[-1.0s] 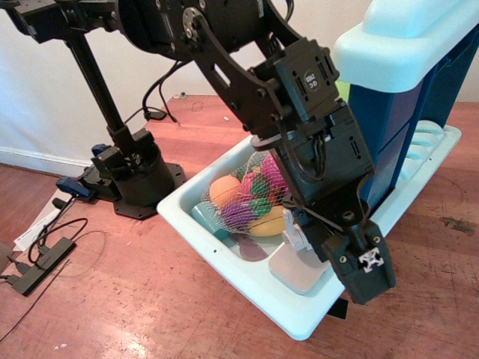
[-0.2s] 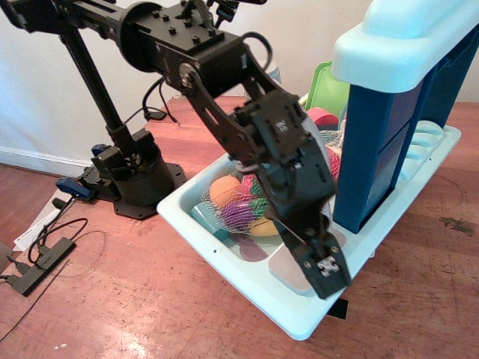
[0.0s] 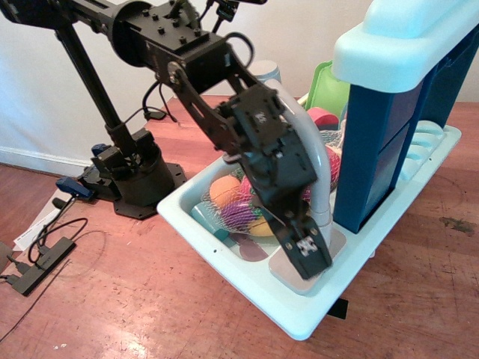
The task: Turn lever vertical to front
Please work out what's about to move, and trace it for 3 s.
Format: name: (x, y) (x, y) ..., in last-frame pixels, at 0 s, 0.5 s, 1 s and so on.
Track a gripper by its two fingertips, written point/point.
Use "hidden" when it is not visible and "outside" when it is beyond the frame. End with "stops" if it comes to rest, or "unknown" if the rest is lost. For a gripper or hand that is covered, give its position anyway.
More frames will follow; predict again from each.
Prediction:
black robot gripper: (319, 271)/(305, 250) (306, 251)/(296, 236) (317, 259)/(304, 241) (256, 184)/(251, 179) (222, 163)/(219, 159) (212, 157)/(209, 153) (210, 156)/(207, 152)

